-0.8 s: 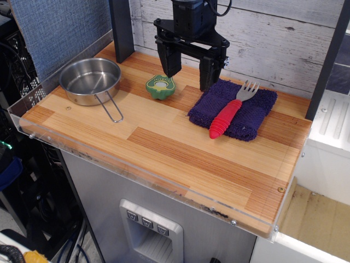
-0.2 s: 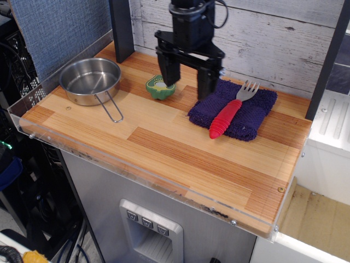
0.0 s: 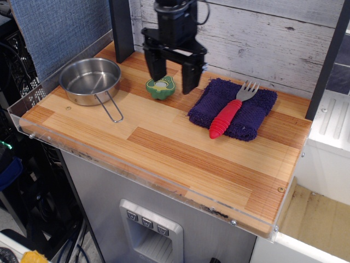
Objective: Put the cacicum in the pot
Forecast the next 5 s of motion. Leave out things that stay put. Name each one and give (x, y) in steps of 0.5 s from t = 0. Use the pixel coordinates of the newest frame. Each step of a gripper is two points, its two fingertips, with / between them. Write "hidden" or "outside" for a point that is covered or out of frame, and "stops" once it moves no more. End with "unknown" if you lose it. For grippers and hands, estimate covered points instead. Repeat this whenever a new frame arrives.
green toy capsicum half: (160, 87) (160, 87) (160, 87) (160, 85) (158, 83) (158, 85) (151, 75) (113, 57) (78, 48) (69, 51) (71, 61)
black robot gripper: (157, 79)/(188, 93) (147, 75)/(175, 88) (143, 79)/(171, 91) (144, 86)/(170, 96) (145, 90)/(168, 98) (146, 94)/(170, 100) (140, 85)/(165, 89) (103, 70)/(129, 74) (67, 61)/(91, 65) (58, 61)/(82, 68) (61, 70)/(84, 78)

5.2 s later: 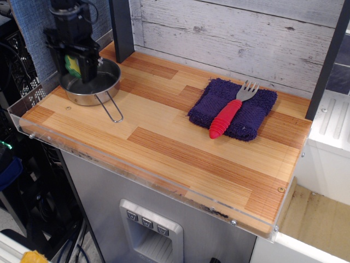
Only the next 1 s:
green toy capsicum half: (74, 66) (80, 72) (90, 78)
black robot gripper: (64, 75)/(86, 82) (68, 81)/(91, 88) (68, 76)/(95, 86)

